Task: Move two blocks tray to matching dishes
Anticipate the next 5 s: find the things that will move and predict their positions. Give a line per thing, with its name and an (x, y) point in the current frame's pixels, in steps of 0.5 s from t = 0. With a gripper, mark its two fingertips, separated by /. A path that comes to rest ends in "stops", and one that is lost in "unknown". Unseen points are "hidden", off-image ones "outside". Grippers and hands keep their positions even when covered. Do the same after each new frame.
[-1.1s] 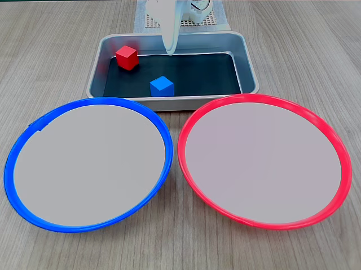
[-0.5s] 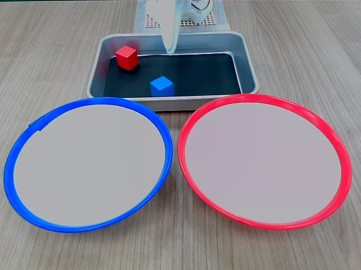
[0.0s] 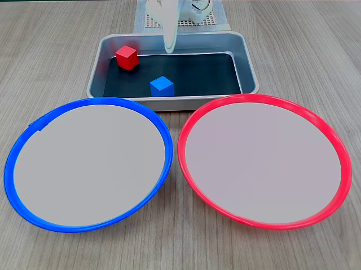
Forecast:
blue cube: (162, 88) (162, 88) (162, 88) (151, 79) (124, 115) (96, 184) (95, 187) (93, 189) stops
red cube: (127, 58) (127, 58) (127, 58) (127, 58) (127, 58) (127, 59) (126, 60) (125, 62) (156, 70) (229, 132) (265, 171)
white robot gripper: (169, 53)/(170, 48) (158, 65)/(174, 67) (147, 77)/(179, 86) (137, 78)/(156, 85) (113, 95)/(138, 104) (98, 129)/(129, 139) (104, 106)/(129, 107) (110, 83)/(130, 75) (144, 76)/(167, 69) (209, 117)/(253, 119) (222, 82)/(245, 83)

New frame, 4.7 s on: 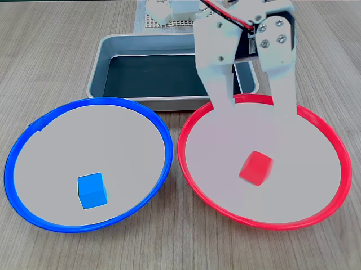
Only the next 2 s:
red cube: (256, 168) (270, 173) stops
white robot gripper: (233, 140)/(287, 144) (215, 44)/(218, 42) (198, 49)/(199, 45) (180, 53)/(181, 49) (170, 55)/(170, 51)

